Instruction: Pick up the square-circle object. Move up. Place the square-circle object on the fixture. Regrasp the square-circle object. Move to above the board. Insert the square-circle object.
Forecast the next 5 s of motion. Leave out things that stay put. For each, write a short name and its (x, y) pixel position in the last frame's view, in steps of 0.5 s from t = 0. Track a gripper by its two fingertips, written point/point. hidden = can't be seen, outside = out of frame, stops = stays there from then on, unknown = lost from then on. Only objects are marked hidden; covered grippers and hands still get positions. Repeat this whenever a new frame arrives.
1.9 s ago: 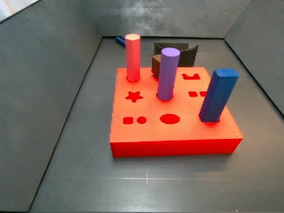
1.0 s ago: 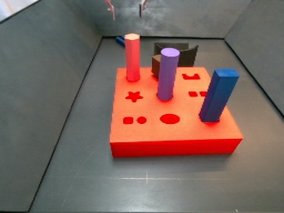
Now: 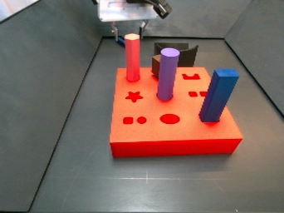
blue two-pronged square-circle peg: (125, 43) (125, 43) (125, 43) (126, 43) (126, 40) (126, 37) (126, 32) (126, 25) (126, 18) (125, 12) (125, 6)
gripper: (140, 38)/(119, 40) (138, 44)/(118, 47) (136, 46)/(116, 50) (131, 47)/(122, 48) (132, 46)/(123, 48) (132, 45)/(123, 46) (132, 35)/(123, 37) (133, 28)/(123, 30) (133, 22)/(123, 24) (133, 16)/(123, 18) (132, 9)/(122, 11)

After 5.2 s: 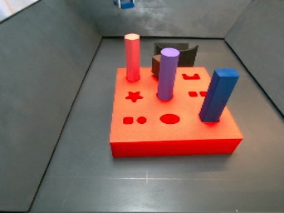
blue two-pronged square-circle peg: (125, 4) hidden hidden hidden hidden (170, 1) (177, 4) (177, 20) (176, 35) (176, 50) (176, 50)
gripper: (132, 6)/(122, 8) outside outside outside outside (179, 5)/(165, 6) (187, 5)/(173, 6) (187, 12)/(173, 13) (184, 36)/(171, 35) (183, 50)/(171, 50) (191, 49)/(165, 47)

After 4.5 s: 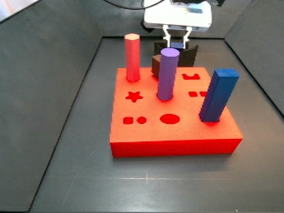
gripper: (183, 50)/(171, 50) (191, 49)/(165, 47) (195, 30)/(167, 28) (199, 14)/(169, 12) (204, 3)/outside (203, 3)/outside (201, 2)/outside outside outside outside (192, 13)/(163, 11)

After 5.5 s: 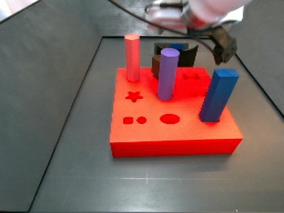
blue two-pronged square-circle peg: (176, 50) hidden hidden (177, 26) (179, 4) hidden hidden hidden hidden hidden hidden
gripper: (188, 33)/(162, 33) (187, 47)/(162, 47) (180, 46)/(169, 47) (183, 26)/(171, 27) (186, 4)/(172, 4) outside outside outside outside outside outside

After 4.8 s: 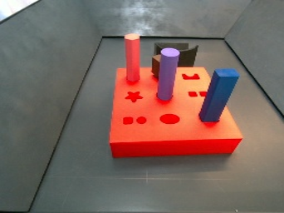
blue two-pronged square-circle peg: hidden hidden (141, 29) (143, 63) (143, 91) (140, 93) (138, 94) (137, 96) (136, 97) (134, 103) (133, 112)
gripper: outside outside (162, 26)/(133, 28) (163, 69)/(138, 72) (155, 88)/(133, 91) (153, 91)/(131, 93) (151, 92)/(129, 94) (149, 93)/(127, 96) (148, 94)/(127, 96) (145, 96)/(123, 98) (144, 108)/(124, 110)

